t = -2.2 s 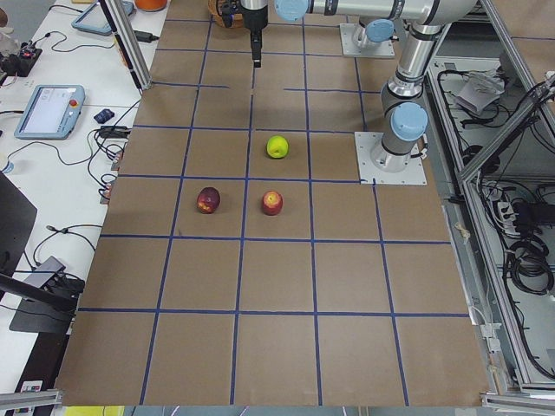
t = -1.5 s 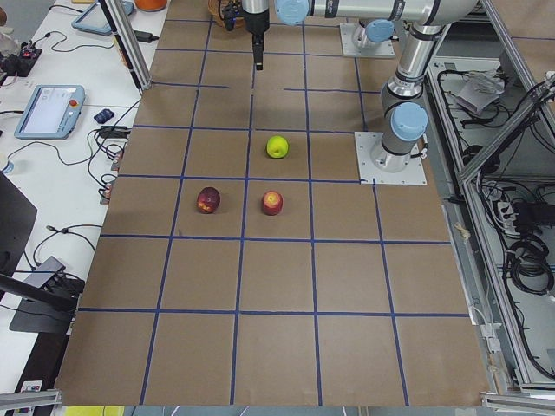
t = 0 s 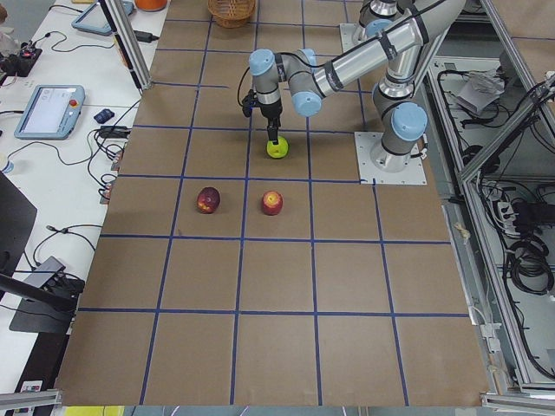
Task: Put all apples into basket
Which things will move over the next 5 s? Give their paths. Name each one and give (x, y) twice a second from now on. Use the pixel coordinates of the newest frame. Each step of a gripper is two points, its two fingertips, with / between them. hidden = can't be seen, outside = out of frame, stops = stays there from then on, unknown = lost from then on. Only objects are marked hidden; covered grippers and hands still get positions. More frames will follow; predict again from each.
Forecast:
green apple: (277, 147) (277, 147) (271, 137) (260, 119) (255, 95) (254, 83) stops
robot's left gripper: (276, 144)/(278, 128) (277, 152)/(279, 136) (274, 152)/(276, 140) (259, 127)/(259, 113) (253, 95)/(250, 81) (256, 88)/(254, 75) (256, 86)/(253, 72) (245, 83)/(242, 65) (243, 102)/(243, 85) (253, 149)/(255, 130) (265, 198)/(269, 176)
robot's right gripper: outside outside outside outside outside outside outside (261, 9)/outside (255, 41)/(258, 29) (249, 67)/(252, 55) (249, 81)/(250, 67)

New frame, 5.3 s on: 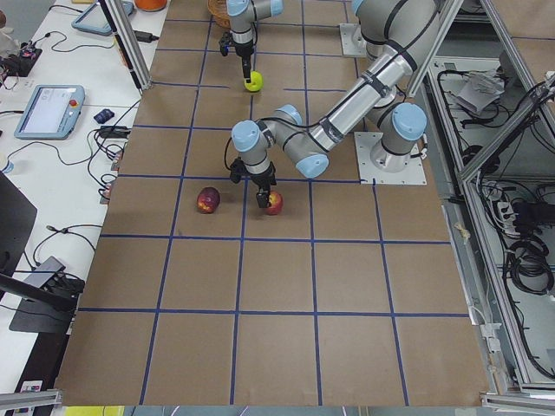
red-yellow apple: (272, 203) (272, 203) (272, 206) (269, 181) (264, 149) (259, 117) (254, 96) (251, 85) (250, 85) (250, 86) hidden
robot's left gripper: (269, 206)/(274, 185) (271, 212)/(277, 191) (270, 216)/(276, 196) (268, 210)/(272, 193) (267, 177)/(268, 160) (261, 130)/(259, 116) (252, 97)/(249, 84) (252, 92)/(248, 78) (249, 89)/(243, 73) (243, 90)/(240, 72) (237, 124)/(237, 102)
robot's right gripper: (250, 84)/(250, 71) (251, 87)/(251, 74) (252, 89)/(252, 77) (248, 79)/(248, 69) (234, 36)/(236, 27) (229, 2)/outside outside outside outside outside (230, 4)/outside

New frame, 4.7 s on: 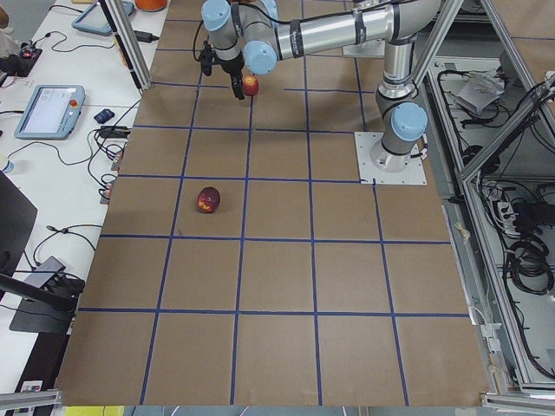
red-yellow apple: (250, 86) hidden hidden hidden (250, 86) (250, 87) (247, 82) (240, 70) hidden hidden hidden
dark red apple: (208, 200) (208, 200) (208, 200) (208, 200) (207, 201) (205, 204) (205, 190) (209, 156) (226, 127) (243, 98) (251, 85)
robot's left gripper: (242, 100)/(240, 80) (230, 150)/(233, 130) (212, 183)/(221, 165) (206, 202)/(217, 185) (203, 208)/(214, 191) (202, 218)/(213, 200) (201, 204)/(210, 187) (208, 164)/(213, 148) (227, 120)/(228, 106) (247, 95)/(248, 82) (255, 89)/(255, 76)
robot's right gripper: outside (232, 20)/(235, 8) (240, 52)/(245, 39) (243, 77)/(248, 63) (247, 87)/(253, 73) (250, 93)/(255, 80) (249, 96)/(253, 84) (240, 79)/(244, 68) (230, 29)/(233, 19) outside outside

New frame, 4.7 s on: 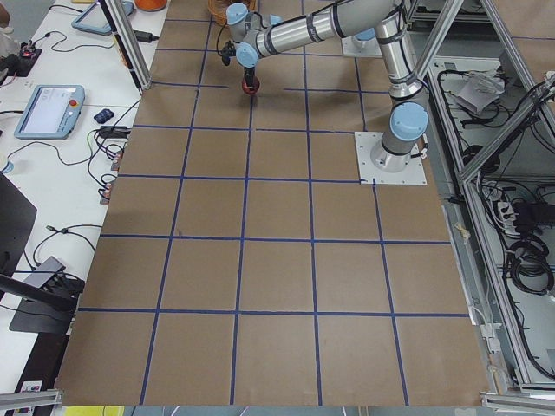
robot's left gripper: (252, 91)/(253, 79) (254, 84)/(254, 70) (252, 71)/(252, 56) (262, 61)/(261, 46) (267, 63)/(267, 46) (261, 65)/(261, 47) stops
robot's right gripper: outside (229, 1)/outside (231, 3)/outside outside (235, 3)/outside (242, 39)/(248, 26) (245, 65)/(251, 52) (247, 82)/(253, 69) (248, 90)/(253, 77) stops

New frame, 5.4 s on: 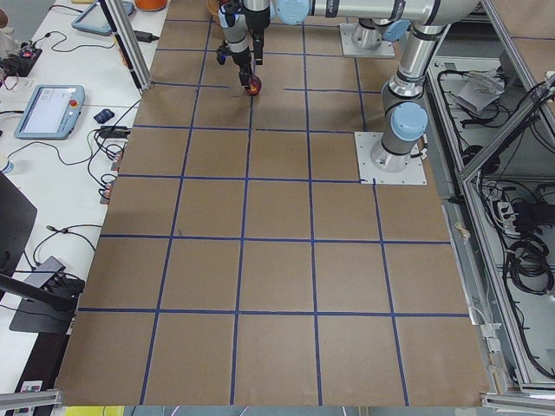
dark red apple: (252, 85) (248, 76) (243, 68) (241, 63) hidden hidden hidden hidden hidden hidden hidden
robot's right gripper: (249, 90)/(251, 76) (251, 95)/(253, 81) (248, 89)/(250, 76) (231, 46)/(236, 35) (226, 6)/outside (232, 4)/outside (234, 11)/(239, 0) (232, 1)/outside outside outside outside

